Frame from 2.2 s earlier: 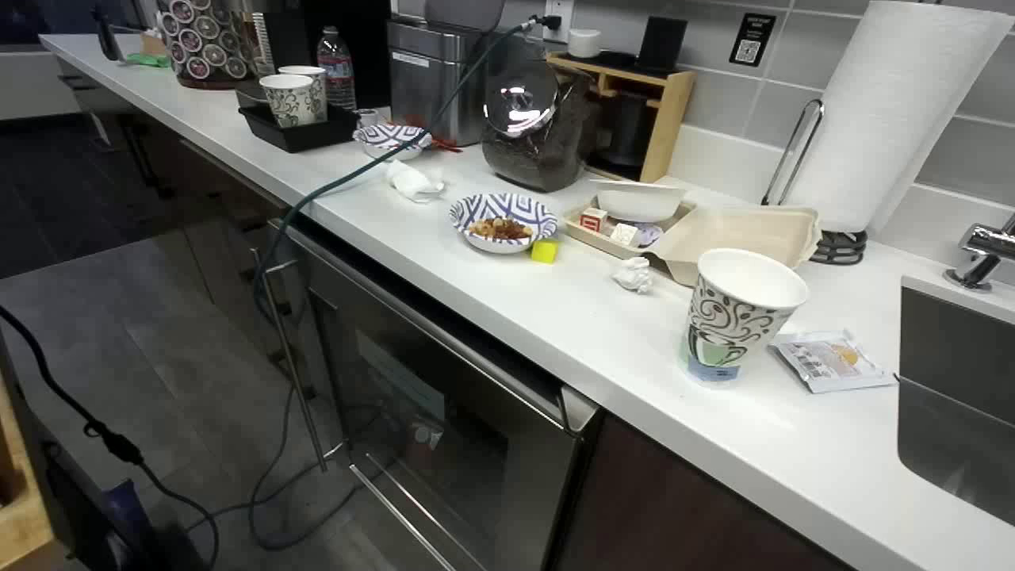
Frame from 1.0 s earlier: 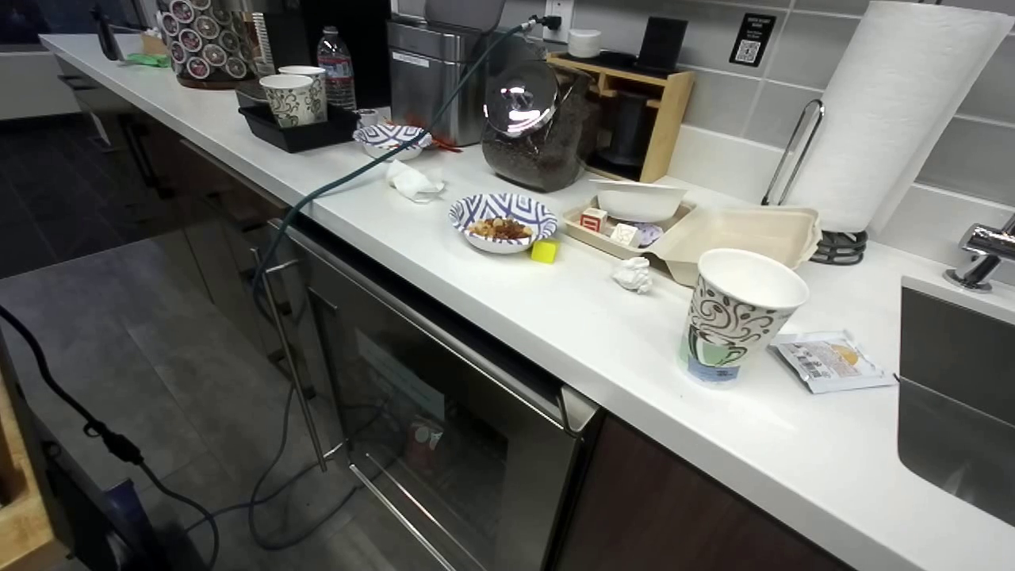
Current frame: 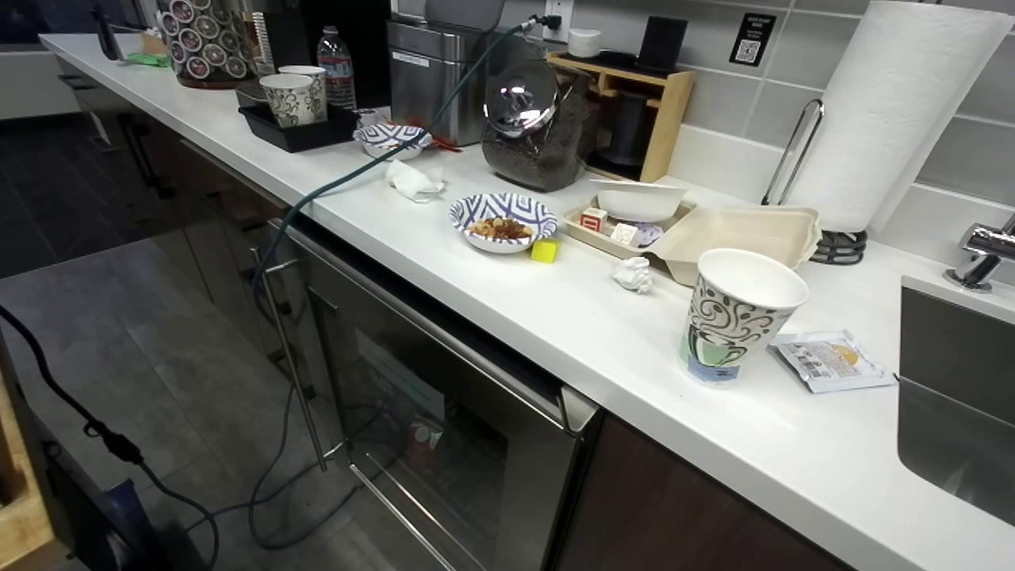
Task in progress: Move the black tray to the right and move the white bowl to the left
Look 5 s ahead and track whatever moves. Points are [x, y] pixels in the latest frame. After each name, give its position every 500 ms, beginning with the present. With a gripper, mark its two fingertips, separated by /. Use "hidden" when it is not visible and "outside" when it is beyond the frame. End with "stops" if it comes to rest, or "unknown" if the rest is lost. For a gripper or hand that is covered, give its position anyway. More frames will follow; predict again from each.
gripper: outside outside outside [299, 15]/[270, 17] [324, 39]/[291, 30] [342, 60]/[311, 50] [350, 108]/[336, 98] [339, 109]/[328, 98] [329, 115]/[316, 101] [338, 124]/[326, 110] [330, 132]/[319, 117]

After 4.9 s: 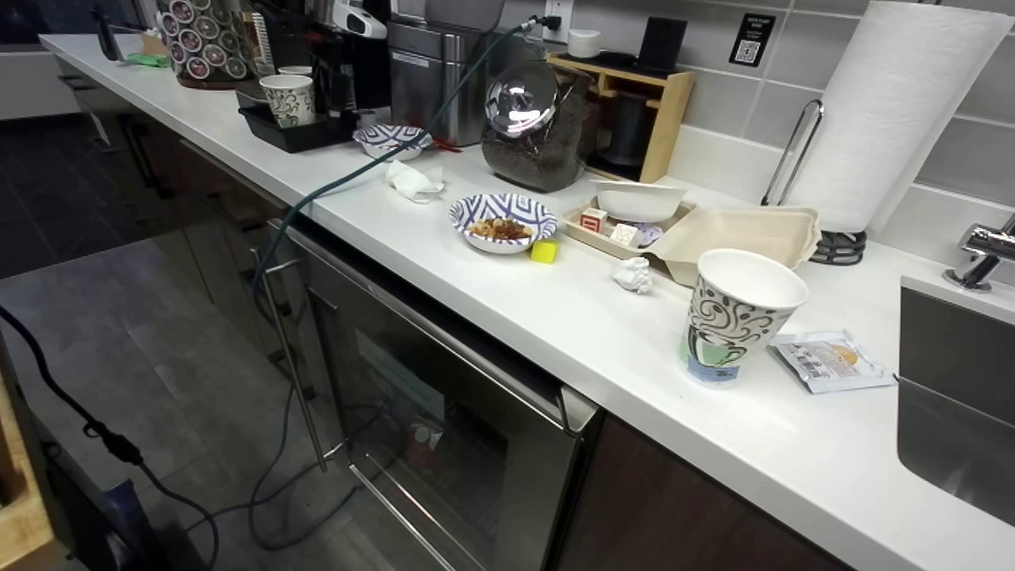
black plastic tray: [298, 125] [298, 125] [297, 122] [302, 122] [307, 122] [306, 122] [291, 123] [284, 119] [286, 112] [291, 103] [297, 94]
patterned paper cup: [289, 102] [289, 101] [289, 98] [292, 99] [296, 100] [295, 99] [284, 97] [279, 93] [280, 86] [283, 78] [289, 67]
patterned paper cup: [306, 94] [306, 93] [303, 90] [307, 91] [311, 92] [311, 92] [301, 92] [296, 89] [296, 81] [298, 72] [303, 60]
gripper: [333, 130]/[321, 116] [328, 134]/[321, 121] [334, 136]/[332, 133] [336, 134]/[335, 132] [343, 134]/[341, 133] [340, 137]/[338, 136] [330, 137]/[327, 136] [325, 134]/[322, 133] [322, 131]/[319, 130] [327, 123]/[325, 121] [335, 108]/[333, 106]

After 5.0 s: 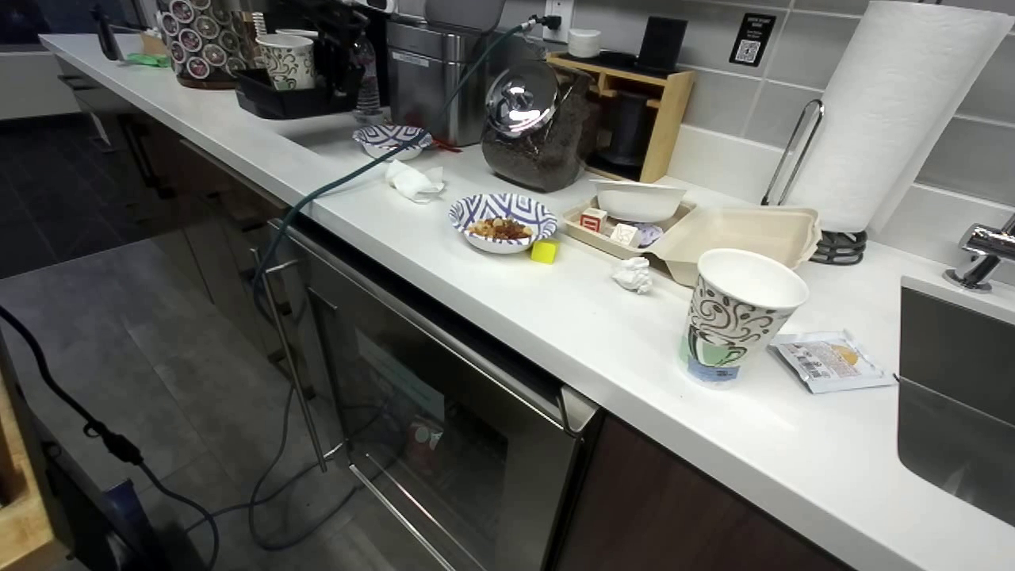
black plastic tray: [297, 94] [316, 96] [329, 99] [339, 102] [358, 106] [375, 110] [390, 116] [413, 121] [426, 131] [427, 147] [427, 158]
patterned paper cup: [289, 67] [308, 68] [320, 71] [330, 74] [349, 79] [364, 83] [376, 87] [398, 90] [411, 100] [414, 118] [418, 132]
patterned paper cup: [303, 60] [321, 60] [334, 63] [345, 67] [368, 71] [381, 75] [393, 78] [414, 82] [421, 91] [423, 104] [427, 113]
gripper: [335, 108]/[333, 106] [354, 107]/[352, 106] [370, 113]/[367, 112] [370, 114]/[368, 113] [394, 124]/[392, 122] [406, 129]/[404, 127] [417, 134]/[416, 132] [439, 138]/[437, 136] [459, 145]/[457, 142] [462, 164]/[459, 161] [474, 174]/[471, 171]

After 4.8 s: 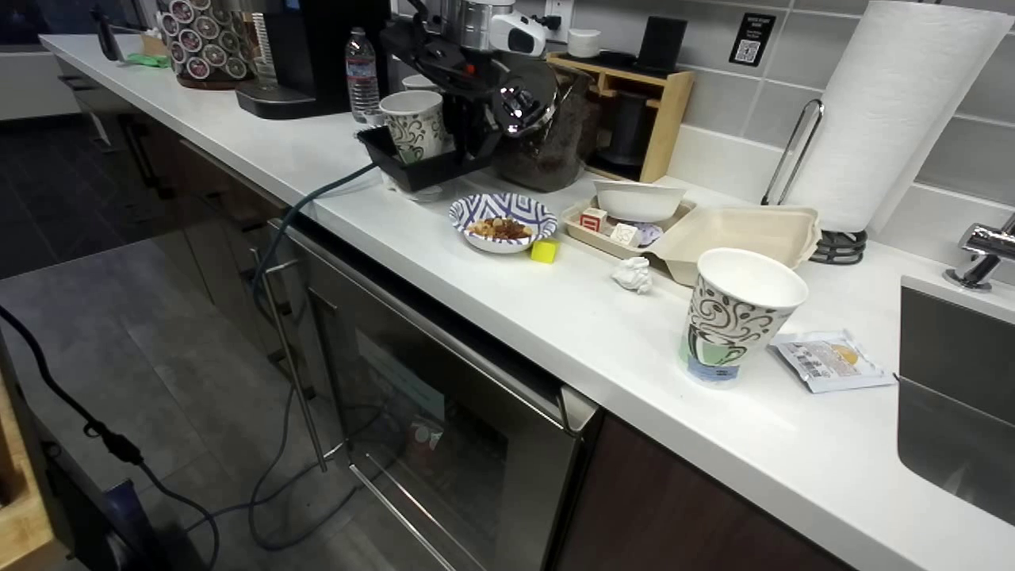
black plastic tray: [427, 155] [427, 162] [428, 169] [428, 176] [419, 182] stops
patterned paper cup: [416, 128] [421, 137] [427, 145] [433, 153] [428, 160] [427, 161] [415, 158] [398, 152] [413, 153] stops
patterned paper cup: [427, 111] [429, 116] [431, 122] [432, 127] [425, 135] stops
gripper: [466, 171]/[464, 169] [482, 179]/[479, 177] [480, 184]/[477, 182] [483, 189]/[479, 187] [476, 198]/[472, 197] [474, 201]/[470, 199] [475, 211]/[461, 206] [485, 219]/[443, 205] [492, 208]/[443, 193] [500, 188]/[450, 175] [516, 165]/[464, 154]

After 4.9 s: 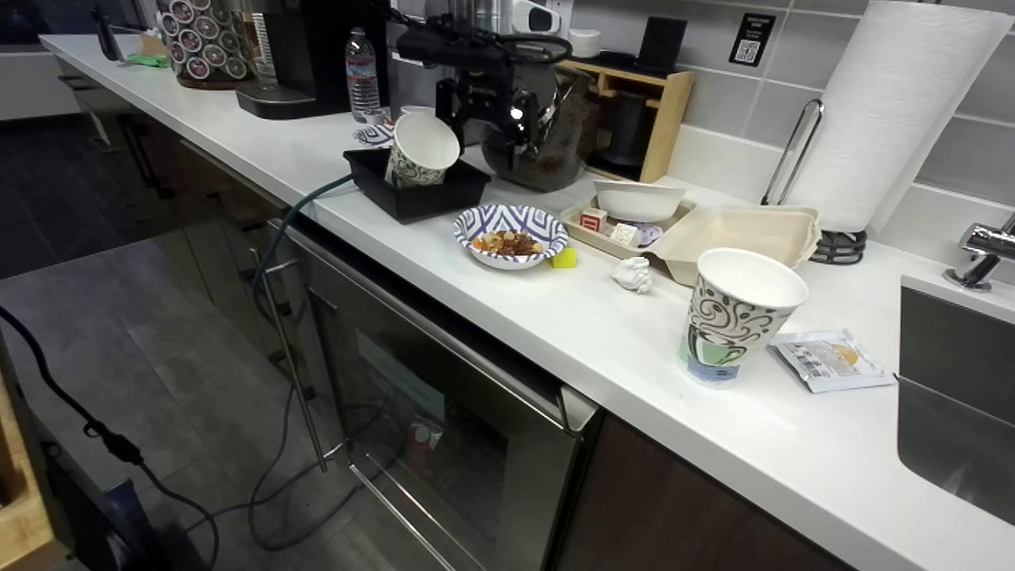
gripper: [513, 169]/[462, 158] [525, 120]/[471, 102] [521, 103]/[465, 80] [555, 127]/[506, 103] [592, 235]/[549, 197] [575, 251]/[535, 205] [546, 258]/[522, 216] [524, 283]/[509, 233] [505, 282]/[501, 251] [506, 258]/[506, 254] [508, 253]/[507, 251]

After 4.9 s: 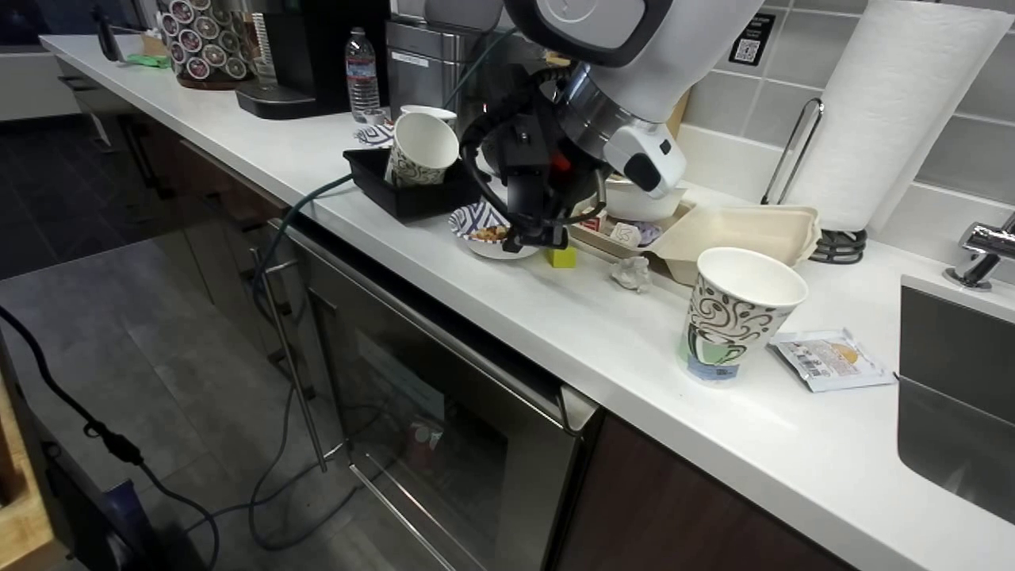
white and blue paper bowl with food: [503, 227] [491, 228] [488, 214] [504, 153] [504, 95] hidden hidden hidden hidden hidden hidden
gripper: [509, 254]/[509, 253] [485, 248]/[484, 246] [498, 245]/[498, 243] [514, 166]/[514, 164] [514, 73]/[513, 71] outside outside outside outside outside outside

